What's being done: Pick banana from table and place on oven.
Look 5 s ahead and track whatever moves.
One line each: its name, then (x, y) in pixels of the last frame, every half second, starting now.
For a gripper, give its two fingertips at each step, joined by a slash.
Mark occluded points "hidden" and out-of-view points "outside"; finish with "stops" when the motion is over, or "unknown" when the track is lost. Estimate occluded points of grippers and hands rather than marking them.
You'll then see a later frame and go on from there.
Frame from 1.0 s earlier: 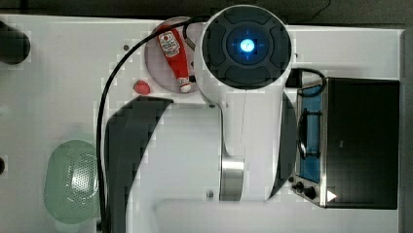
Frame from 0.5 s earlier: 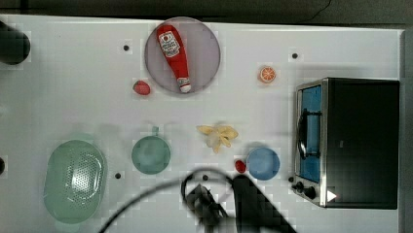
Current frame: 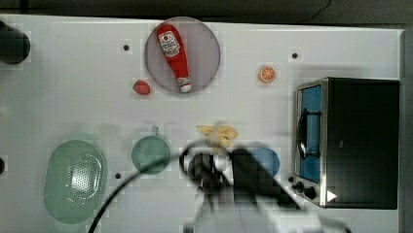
peeled yellow toy banana: (218, 136) (218, 136) (218, 136) (218, 136) (218, 136) (223, 129) (236, 117) (281, 130) (330, 144) (373, 140) (364, 130)
gripper: (242, 200)/(209, 163) (234, 162)/(212, 137) (226, 146)/(208, 125) (229, 146)/(213, 126) (219, 141)/(211, 133) (221, 140)/(214, 131) (232, 123)/(224, 111) (280, 147)/(271, 132) (337, 160)/(328, 146) (394, 159)/(382, 146) (384, 146)/(367, 131)

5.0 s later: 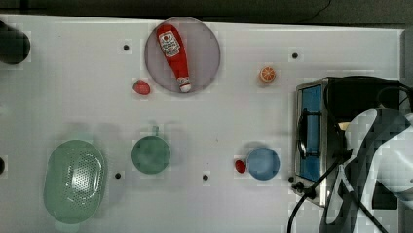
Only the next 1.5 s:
gripper: (385, 147)/(366, 129) (384, 159)/(355, 134) (398, 165)/(357, 139) (293, 169)/(250, 134)

